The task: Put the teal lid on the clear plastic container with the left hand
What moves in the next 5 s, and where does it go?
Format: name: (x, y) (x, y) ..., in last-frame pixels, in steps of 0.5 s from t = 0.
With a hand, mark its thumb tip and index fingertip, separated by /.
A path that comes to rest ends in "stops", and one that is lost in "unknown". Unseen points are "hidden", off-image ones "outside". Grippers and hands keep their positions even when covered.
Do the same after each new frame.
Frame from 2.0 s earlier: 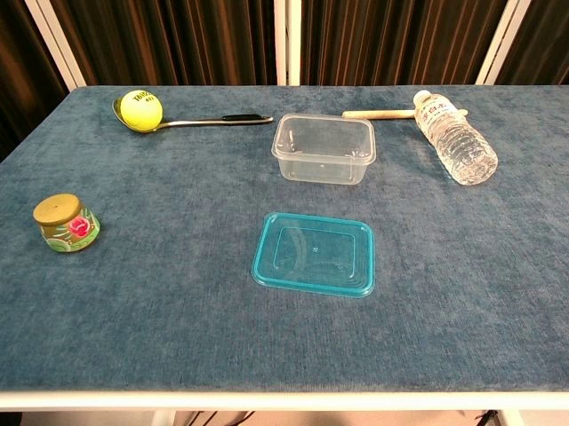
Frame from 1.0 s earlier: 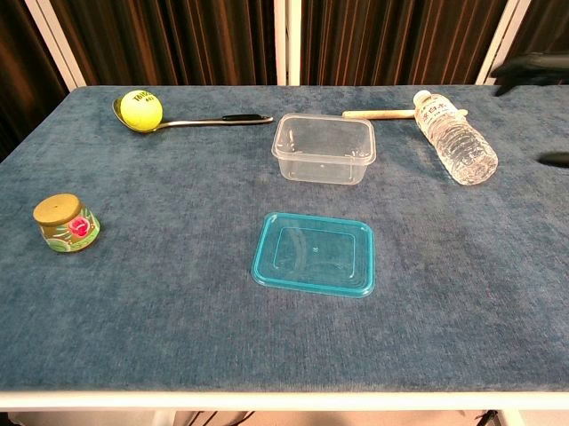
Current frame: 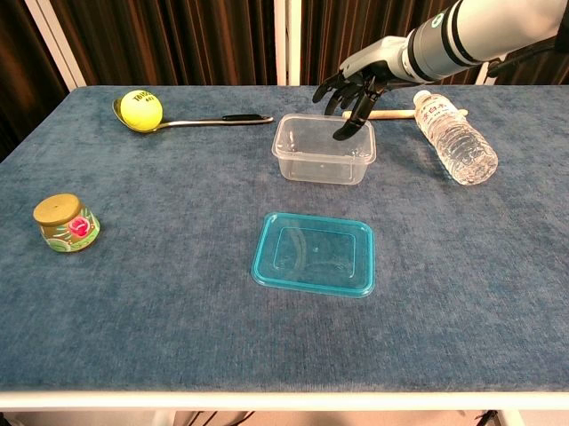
clear plastic container: (324, 148) (322, 158) stops
teal plastic lid: (314, 253) (314, 253) (314, 253) (314, 253) (314, 253) (314, 253) (314, 253) (315, 256) (317, 268) stops
left robot hand: outside outside outside (152, 262)/(236, 160) (200, 277)/(277, 186) (248, 275)/(310, 194) (260, 278)/(318, 201) (269, 289)/(331, 217) (273, 313)/(343, 239) (275, 300)/(337, 225) (284, 305)/(344, 231)
right robot hand: (335, 138)/(314, 101) (339, 146)/(316, 109) (361, 120)/(333, 72) outside outside outside outside outside outside outside outside

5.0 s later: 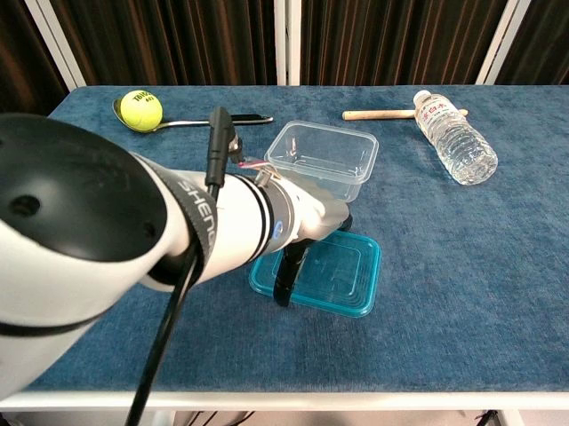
teal plastic lid: (317, 268) (312, 273) (273, 183) (305, 150) (328, 142) (325, 145) (322, 146) (323, 150) stops
left robot hand: (284, 305)/(344, 231) (278, 308)/(342, 234) (237, 217)/(306, 144) (271, 176)/(336, 119) (297, 163)/(358, 116) (297, 163)/(353, 120) (295, 164)/(349, 122) (297, 169)/(350, 128) (297, 172)/(352, 124) (284, 171)/(337, 119) (267, 181)/(316, 130)

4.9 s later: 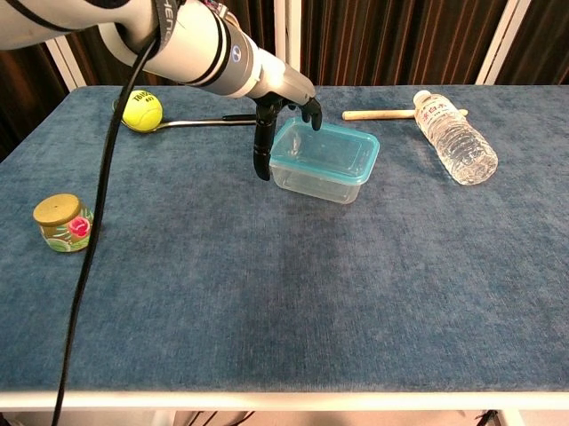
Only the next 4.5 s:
left robot hand: (267, 179)/(317, 129) (266, 185)/(316, 134) (261, 189)/(317, 134) (241, 211)/(304, 153) (232, 225)/(298, 164) (234, 228)/(300, 168) (242, 201)/(302, 135) (150, 168)/(196, 94) (0, 182)/(37, 107) outside

